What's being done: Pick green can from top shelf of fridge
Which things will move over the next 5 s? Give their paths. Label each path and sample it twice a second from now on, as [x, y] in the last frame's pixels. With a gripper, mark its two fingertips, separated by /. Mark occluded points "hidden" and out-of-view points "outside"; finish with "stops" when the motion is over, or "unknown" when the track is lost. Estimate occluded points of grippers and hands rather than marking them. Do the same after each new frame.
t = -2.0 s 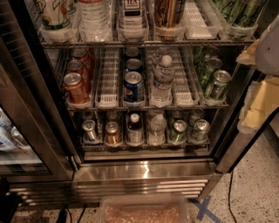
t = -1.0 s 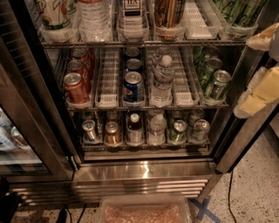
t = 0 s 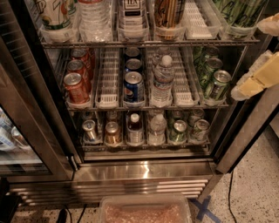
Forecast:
robot gripper: [234, 95]/[258, 25] [234, 85]/[273, 19] [231, 74]/[277, 12] [228, 65]/[277, 7] [227, 59]/[277, 3] [226, 62]/[277, 7] [225, 59]/[277, 8] [215, 48]/[277, 3] [213, 50]/[277, 5] [212, 37]/[265, 7] [220, 32]/[266, 3]

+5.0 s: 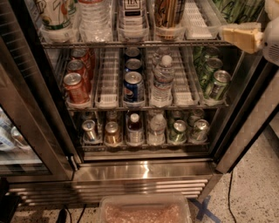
robot gripper: [220, 32]/[266, 3] [224, 29]/[271, 1] [227, 30]/[272, 2] [224, 25]/[268, 1] [222, 17]/[266, 0] [227, 15]/[269, 0] [228, 14]/[269, 0] [226, 14]/[266, 0] [224, 14]/[263, 0] stops

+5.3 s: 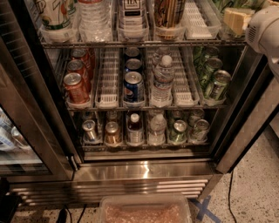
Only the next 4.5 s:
green can: [243, 10] [243, 10] [243, 10] [240, 5] [233, 5] [242, 18] [243, 24] [238, 31] [218, 52] [200, 65]
robot gripper: [224, 14]/[262, 0] [225, 10]/[256, 0] [225, 5]/[250, 0] [222, 1]/[246, 0] [215, 3]/[239, 0] [222, 22]/[244, 10] [222, 30]/[244, 16] [217, 38]/[239, 23] [197, 63]/[216, 44] [179, 79]/[198, 54]

